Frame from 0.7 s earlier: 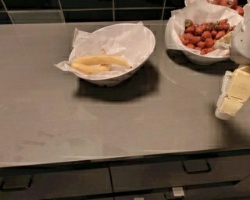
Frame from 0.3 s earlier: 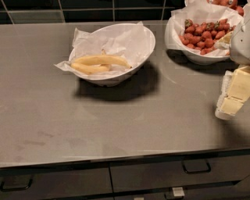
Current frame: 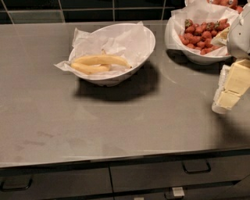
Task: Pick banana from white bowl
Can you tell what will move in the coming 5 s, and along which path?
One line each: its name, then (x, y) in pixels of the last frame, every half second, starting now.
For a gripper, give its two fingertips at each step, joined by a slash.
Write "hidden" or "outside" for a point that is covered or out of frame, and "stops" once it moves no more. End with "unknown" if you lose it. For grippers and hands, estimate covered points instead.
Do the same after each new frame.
robot gripper with cream fingers: (219, 109)/(213, 41) (203, 86)/(196, 28) (189, 72)/(183, 19) (177, 65)/(172, 13) (164, 61)/(159, 11) (151, 57)/(146, 10) (139, 55)/(135, 13) (130, 54)/(127, 18) (126, 54)/(124, 22) (121, 56)/(120, 26) (115, 60)/(115, 33)

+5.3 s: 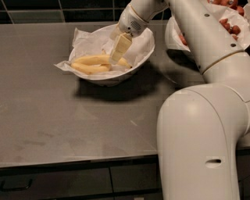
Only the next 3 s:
long yellow banana: (102, 61) (102, 61) (102, 61) (102, 61) (102, 61) (103, 56) (108, 41)
robot gripper with cream fingers: (112, 62)/(112, 37) (111, 65)/(111, 43) (111, 70)/(112, 48) (110, 70)/(111, 52) (111, 68)/(112, 54) (113, 62)/(113, 51) (118, 49)/(119, 35)

